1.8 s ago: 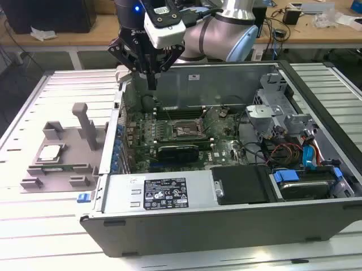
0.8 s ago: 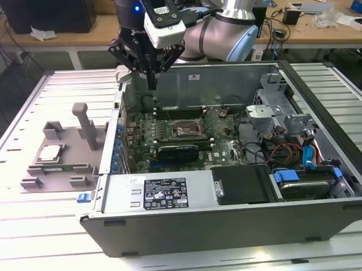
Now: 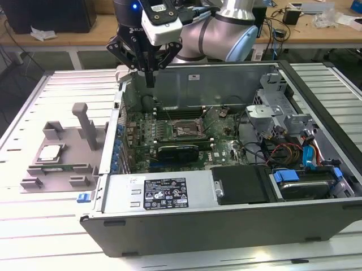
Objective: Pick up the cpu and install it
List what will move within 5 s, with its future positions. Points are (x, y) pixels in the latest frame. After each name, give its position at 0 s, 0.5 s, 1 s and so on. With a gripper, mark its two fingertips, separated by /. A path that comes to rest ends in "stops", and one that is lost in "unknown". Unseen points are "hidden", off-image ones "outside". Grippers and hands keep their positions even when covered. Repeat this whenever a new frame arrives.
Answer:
gripper: (152, 89)/(151, 89) (143, 87)/(143, 87) (135, 85)/(135, 85) (125, 85)/(124, 85) (117, 86)/(116, 86) (110, 88)/(109, 88) (102, 89)/(101, 89) (96, 91)/(96, 91) (91, 93)/(90, 93) (85, 95)/(84, 95) (77, 97)/(77, 97)

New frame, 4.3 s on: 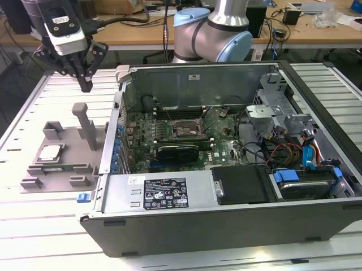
gripper: (87, 94)/(87, 94) (80, 96)/(80, 96) (73, 98)/(73, 98) (66, 101)/(65, 101) (59, 103)/(59, 103) (56, 107)/(56, 107) (54, 109)/(54, 109) (54, 113)/(53, 113) (53, 115)/(53, 115) stops

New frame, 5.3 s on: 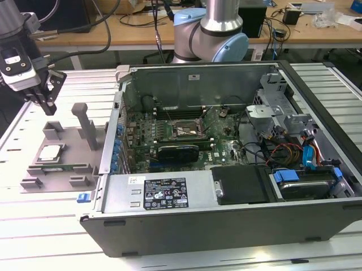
gripper: (53, 116)/(53, 116) (53, 116)/(53, 116) (51, 117)/(51, 117) (49, 118)/(49, 118) (47, 119)/(47, 119) (44, 121)/(43, 121) (42, 123)/(42, 123) (41, 125)/(41, 125) (41, 126)/(41, 126) (41, 129)/(41, 129) (42, 133)/(42, 133)

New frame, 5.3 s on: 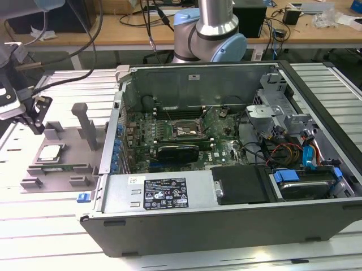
gripper: (42, 135)/(41, 135) (42, 138)/(42, 138) (44, 142)/(44, 142) (45, 146)/(45, 146) (46, 149)/(46, 149) (48, 151)/(47, 151) (48, 151)/(48, 151) (48, 151)/(48, 151) (50, 151)/(46, 152) (55, 151)/(40, 152) (58, 150)/(37, 152)

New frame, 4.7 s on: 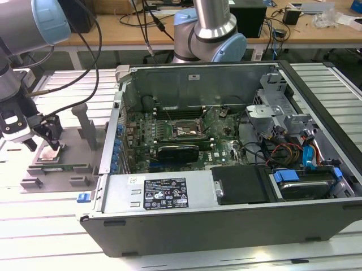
gripper: (57, 150)/(38, 151) (58, 151)/(38, 152) (59, 153)/(39, 155) (60, 154)/(40, 156) (61, 154)/(41, 156) stops

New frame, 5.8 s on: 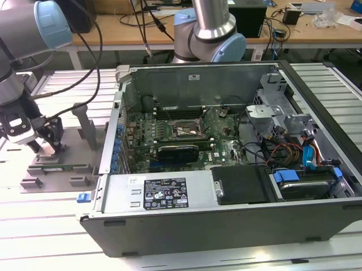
silver square CPU: (48, 149) (46, 147) (46, 147) (46, 147) (43, 144) (40, 140) (37, 136) (30, 125) (22, 112) (13, 99) (8, 91)
gripper: (58, 151)/(41, 152) (58, 150)/(40, 151) (58, 150)/(40, 151) (58, 150)/(40, 151) (56, 147)/(38, 148) (53, 143)/(35, 144) (50, 138)/(31, 139) (45, 131)/(26, 132) (41, 125)/(21, 126) (33, 111)/(11, 112) (19, 90)/outside

